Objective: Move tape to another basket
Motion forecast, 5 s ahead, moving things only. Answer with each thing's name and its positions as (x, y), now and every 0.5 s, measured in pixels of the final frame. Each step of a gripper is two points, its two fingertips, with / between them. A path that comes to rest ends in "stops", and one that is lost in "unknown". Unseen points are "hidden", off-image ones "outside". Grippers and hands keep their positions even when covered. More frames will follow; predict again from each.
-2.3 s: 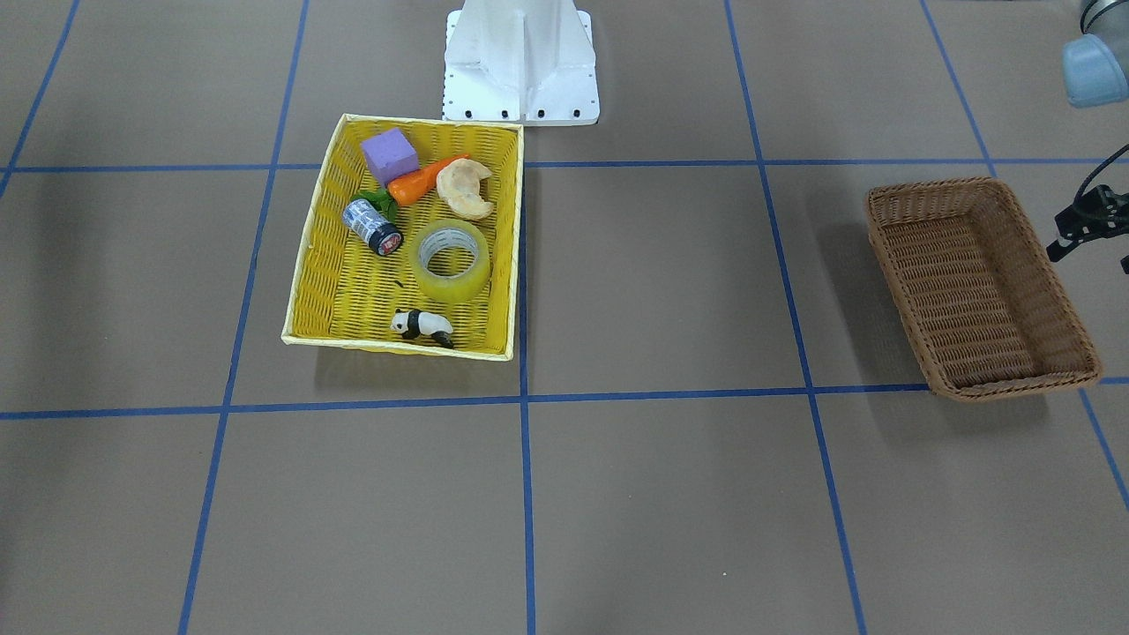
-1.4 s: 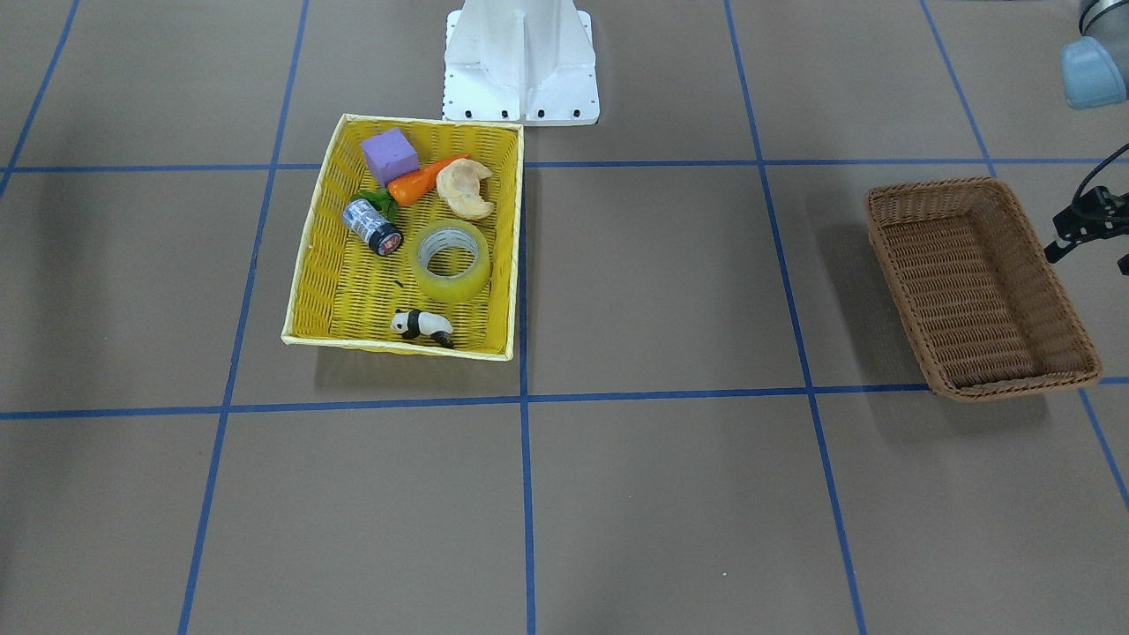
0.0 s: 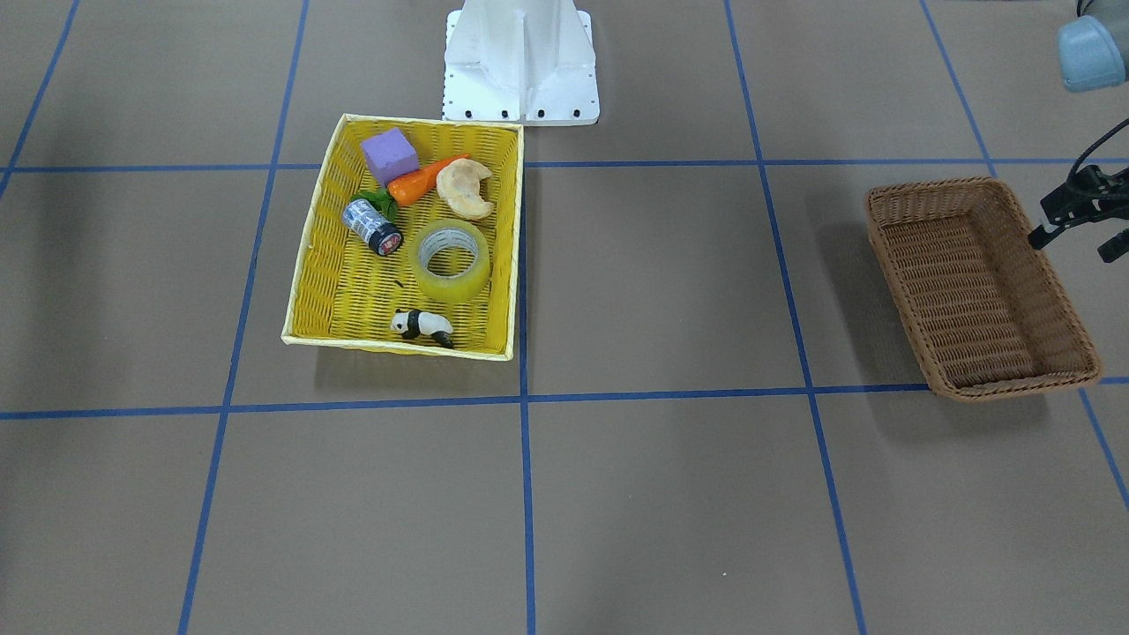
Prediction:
robot's right gripper: outside outside outside (31, 205)/outside (211, 202)/(157, 244) (348, 221)/(294, 261) (404, 241)/(354, 276) (422, 262)/(384, 288) (431, 262)/(394, 288) (438, 258)/(403, 282) (439, 260)/(412, 279)

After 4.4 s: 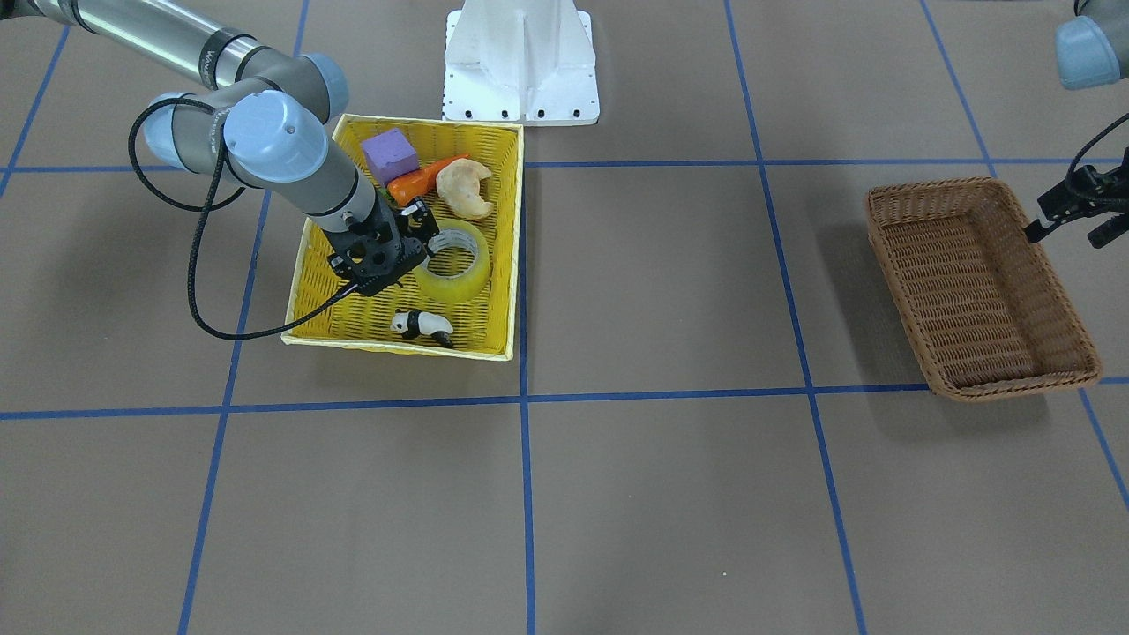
yellow tape roll: (452, 261) (450, 253) (449, 245) (464, 238) (481, 229) (514, 198) (543, 169) (570, 139) (577, 120) (580, 102) (583, 85)
robot's left gripper: (1090, 243)/(1031, 237) (1090, 243)/(1031, 237) (1090, 243)/(1032, 237) (1088, 243)/(1029, 237) (1026, 244)/(976, 235) (918, 242)/(870, 230) (846, 238)/(799, 210) (785, 222)/(749, 189) (684, 180)/(686, 149) (635, 129)/(645, 99) (629, 110)/(644, 77)
robot's right gripper: (437, 258)/(401, 283) (440, 258)/(410, 280) (432, 267)/(421, 275) (428, 266)/(415, 275) (468, 249)/(455, 258) (505, 213)/(493, 223) (543, 179)/(533, 188) (559, 162)/(550, 172) (560, 154)/(555, 165) (573, 127)/(570, 139) (581, 109)/(578, 121)

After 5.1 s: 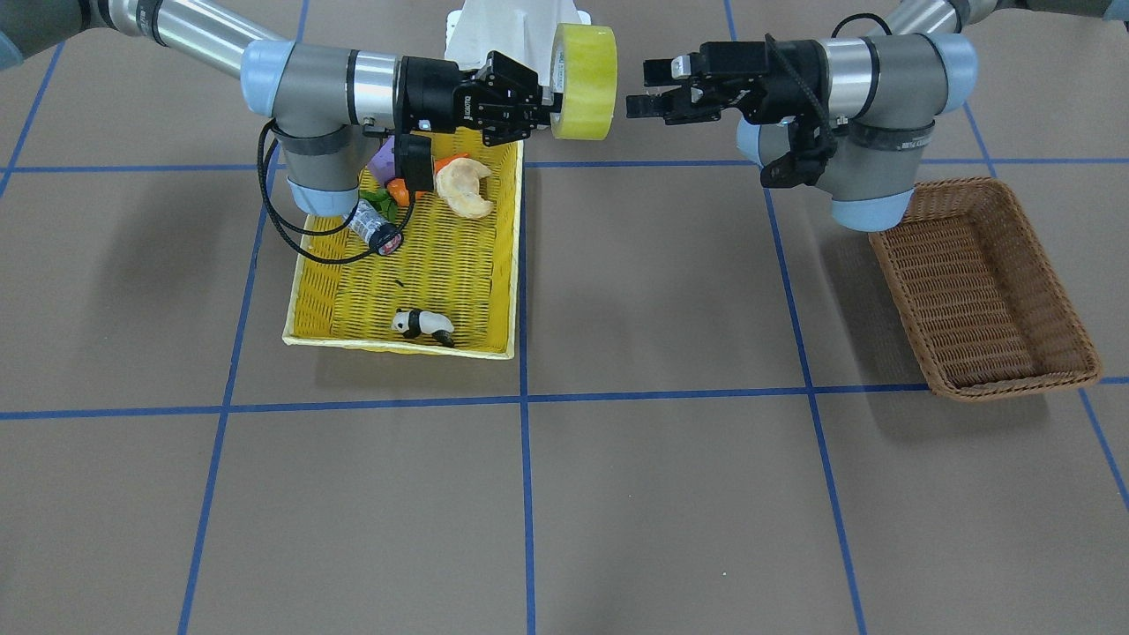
yellow tape roll: (584, 81) (590, 81) (597, 81) (603, 81) (607, 73) (613, 66) (699, 113) (822, 171) (948, 230) (1005, 250) (1057, 268)
robot's left gripper: (628, 107)/(644, 74) (615, 90)/(630, 57) (609, 84)/(622, 52) (597, 78)/(608, 52) (594, 65)/(597, 58) (603, 49)/(607, 40) (687, 97)/(693, 87) (782, 164)/(785, 151) (920, 226)/(918, 216) (991, 258)/(986, 254) (1032, 275)/(1023, 273)
robot's right gripper: (581, 109)/(578, 121) (586, 112)/(583, 123) (593, 110)/(590, 121) (601, 107)/(598, 118) (598, 96)/(590, 129) (562, 96)/(557, 139) (519, 143)/(510, 191) (428, 237)/(401, 287) (263, 287)/(225, 335) (142, 321)/(95, 361) (62, 358)/(2, 391)

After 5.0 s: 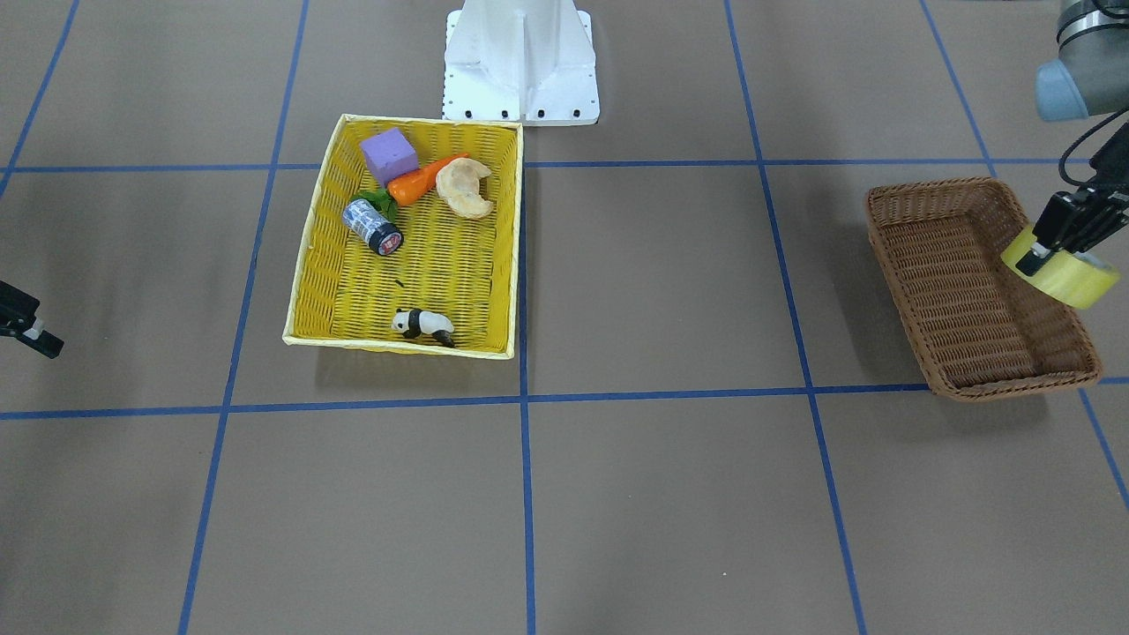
yellow tape roll: (1058, 268) (1038, 267) (1018, 267) (998, 268) (984, 274) (969, 281) stops
robot's left gripper: (1031, 274)/(1022, 272) (1032, 276)/(1021, 277) (994, 268)/(981, 271) (964, 279)/(951, 282) (950, 292)/(937, 295) (940, 292)/(928, 295) (947, 288)/(919, 294) (953, 286)/(920, 293) (994, 272)/(960, 278) (1104, 248)/(1041, 247) outside/(1112, 233)
robot's right gripper: (65, 357)/(5, 390) outside outside outside outside outside outside outside outside outside outside

